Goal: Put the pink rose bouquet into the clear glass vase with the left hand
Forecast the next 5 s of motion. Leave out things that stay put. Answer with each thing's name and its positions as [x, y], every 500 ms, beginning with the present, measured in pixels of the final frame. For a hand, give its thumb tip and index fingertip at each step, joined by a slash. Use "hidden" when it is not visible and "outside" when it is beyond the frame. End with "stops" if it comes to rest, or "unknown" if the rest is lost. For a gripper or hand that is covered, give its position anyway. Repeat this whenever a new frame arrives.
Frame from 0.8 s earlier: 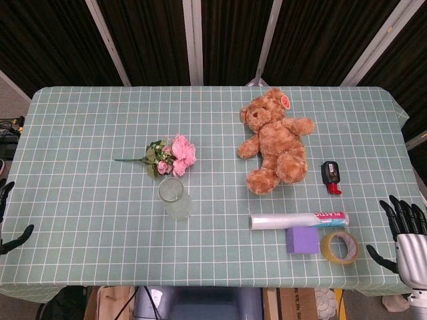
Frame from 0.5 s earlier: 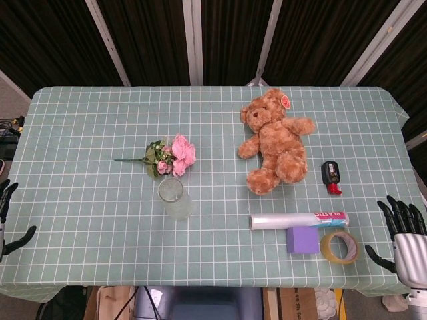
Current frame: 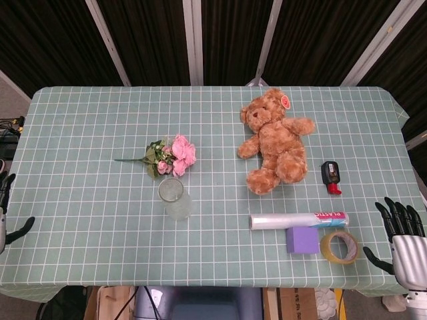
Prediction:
pink rose bouquet: [168, 157] [168, 157] [168, 157] [168, 157] [169, 157] [170, 157] [166, 157] [151, 146] [132, 133] [134, 136] [147, 149]
left robot hand: [33, 218]/[15, 175] [69, 192]/[62, 147] [110, 176]/[111, 132] [148, 177]/[152, 135] [161, 175]/[165, 138] [167, 171]/[171, 141] [165, 171]/[168, 142] [147, 161]/[147, 131] [121, 152]/[120, 120] [121, 159]/[120, 130] [137, 173]/[137, 147]
right robot hand: [364, 247]/[376, 203] [364, 247]/[376, 202] [366, 246]/[378, 201] [370, 245]/[383, 201] [371, 244]/[386, 200] [372, 244]/[389, 200] [374, 244]/[390, 200] [374, 245]/[389, 202] [371, 246]/[384, 204] stops

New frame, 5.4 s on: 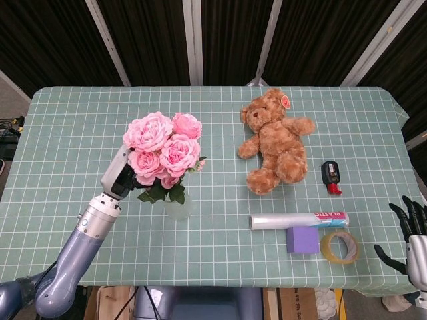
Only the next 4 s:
pink rose bouquet: [163, 157] [155, 153] [142, 151] [142, 154] [156, 164] [169, 176] [177, 181] [181, 180] [181, 180]
left robot hand: [153, 182]/[153, 155] [145, 180]/[145, 153] [131, 179]/[131, 151] [132, 181]/[132, 153] [144, 188]/[144, 159] [154, 197]/[155, 160] [150, 196]/[151, 150] [112, 199]/[110, 153] [53, 219]/[39, 178]
right robot hand: [375, 245]/[390, 204] [375, 245]/[390, 203] [374, 245]/[389, 203] [374, 245]/[389, 203] [375, 245]/[390, 203] [375, 245]/[391, 204] [376, 246]/[391, 204] [374, 246]/[389, 204] [367, 249]/[377, 207]

